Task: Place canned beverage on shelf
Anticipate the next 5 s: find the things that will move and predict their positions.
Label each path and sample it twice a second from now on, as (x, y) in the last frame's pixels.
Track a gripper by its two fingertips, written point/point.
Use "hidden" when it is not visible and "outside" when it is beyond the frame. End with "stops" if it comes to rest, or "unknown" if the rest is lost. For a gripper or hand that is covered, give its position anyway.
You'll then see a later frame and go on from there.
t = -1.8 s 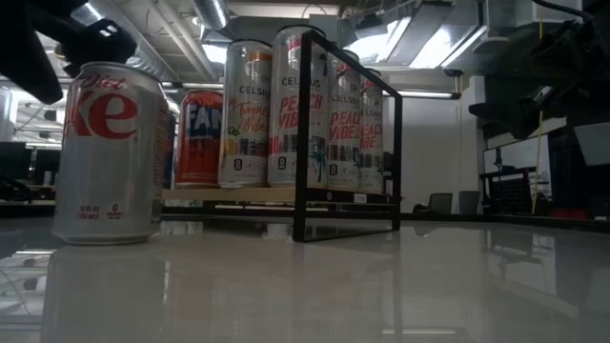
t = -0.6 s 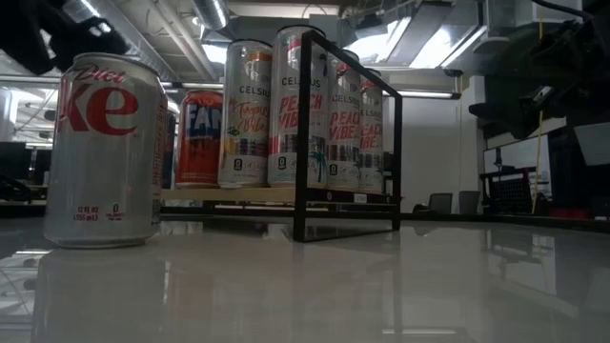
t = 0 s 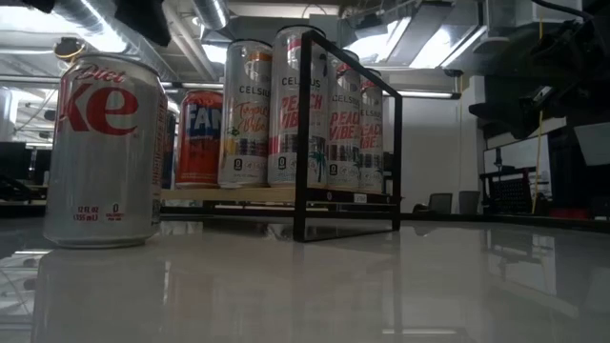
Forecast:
silver Diet Coke can: (106, 152) (106, 152) (106, 152) (114, 152) (127, 153) (140, 154) (146, 154) (124, 157) (112, 156) (111, 151) (111, 146)
robot's left gripper: (166, 45)/(57, 9) (177, 45)/(41, 22) (183, 98)/(55, 91) (174, 143)/(49, 141) (173, 146)/(91, 147) (173, 149)/(110, 143) (170, 148)/(128, 140) (151, 150)/(109, 149) (121, 150)/(93, 154) (121, 149)/(113, 151) (116, 137)/(107, 137)

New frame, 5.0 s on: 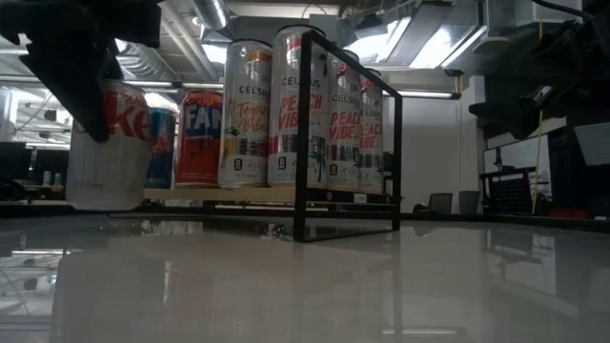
silver Diet Coke can: (111, 146) (129, 143) (146, 140) (162, 139) (171, 141) (175, 145) stops
robot's left gripper: (116, 137)/(107, 137) (127, 124)/(122, 125) (146, 128)/(144, 133) (161, 126)/(164, 129) (169, 132)/(173, 135) (177, 140)/(183, 141) (179, 144)/(186, 145) (179, 144)/(186, 145) (179, 138)/(185, 138) (185, 121)/(194, 116) (197, 71)/(208, 57)

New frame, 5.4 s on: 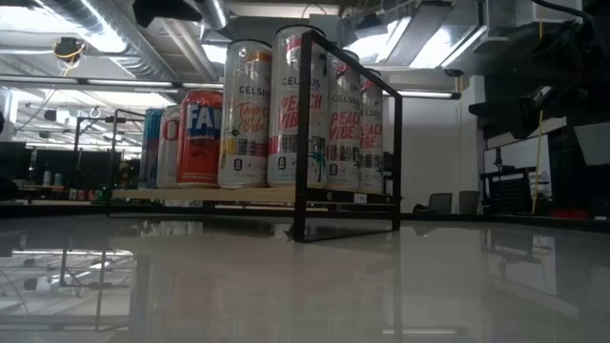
robot's left gripper: (204, 20)/(206, 2) outside outside (163, 18)/(163, 18) (156, 35)/(156, 35) (163, 46)/(163, 46) (166, 73)/(166, 73) (160, 74)/(160, 74) (157, 89)/(157, 89) (162, 82)/(162, 82) (162, 82)/(162, 82)

